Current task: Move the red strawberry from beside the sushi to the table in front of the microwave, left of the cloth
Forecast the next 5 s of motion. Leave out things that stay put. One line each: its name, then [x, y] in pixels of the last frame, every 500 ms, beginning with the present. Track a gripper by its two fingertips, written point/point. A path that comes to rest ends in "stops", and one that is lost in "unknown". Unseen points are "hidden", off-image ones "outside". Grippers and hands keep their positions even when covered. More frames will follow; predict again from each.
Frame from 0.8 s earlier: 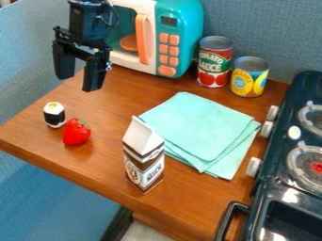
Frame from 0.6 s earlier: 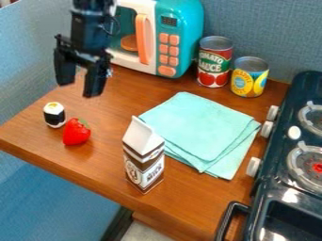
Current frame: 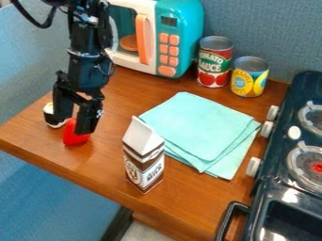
red strawberry: [76, 132] [76, 132] [76, 132] [76, 132] [74, 132] [88, 126] [119, 99] [137, 93] [139, 93] [132, 94] [125, 95]
black robot gripper: [62, 120]/[84, 133] [56, 124]/[77, 134] [56, 127]/[77, 140] [56, 131]/[78, 145] [59, 134]/[80, 145] [73, 131]/[94, 140] [105, 104]/[125, 112] [124, 97]/[144, 105] [126, 97]/[147, 104] [118, 91]/[141, 98] [111, 88]/[136, 95]

